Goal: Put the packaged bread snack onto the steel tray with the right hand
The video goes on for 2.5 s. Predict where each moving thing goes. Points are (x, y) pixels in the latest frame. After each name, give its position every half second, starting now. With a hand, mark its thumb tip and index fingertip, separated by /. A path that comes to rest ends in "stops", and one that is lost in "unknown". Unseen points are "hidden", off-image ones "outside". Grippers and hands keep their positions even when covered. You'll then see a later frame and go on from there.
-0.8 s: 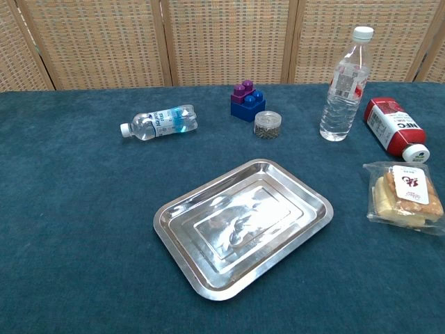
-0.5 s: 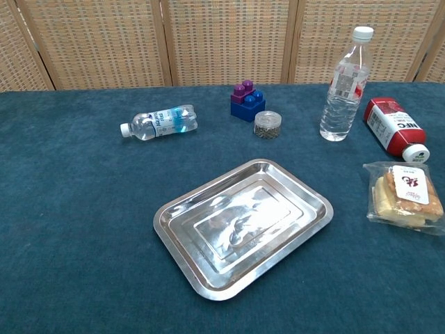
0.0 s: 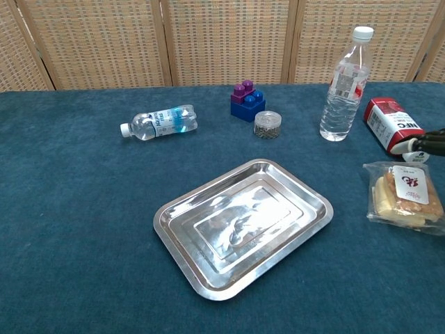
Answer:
packaged bread snack: (406, 198) (412, 199) (325, 193) (241, 200) (246, 212) (246, 212)
right robot hand: (444, 205)/(392, 150) (444, 205)/(389, 177) (356, 202)/(301, 172) (268, 207)/(216, 179) (274, 200)/(197, 141) (415, 135)/(330, 53)

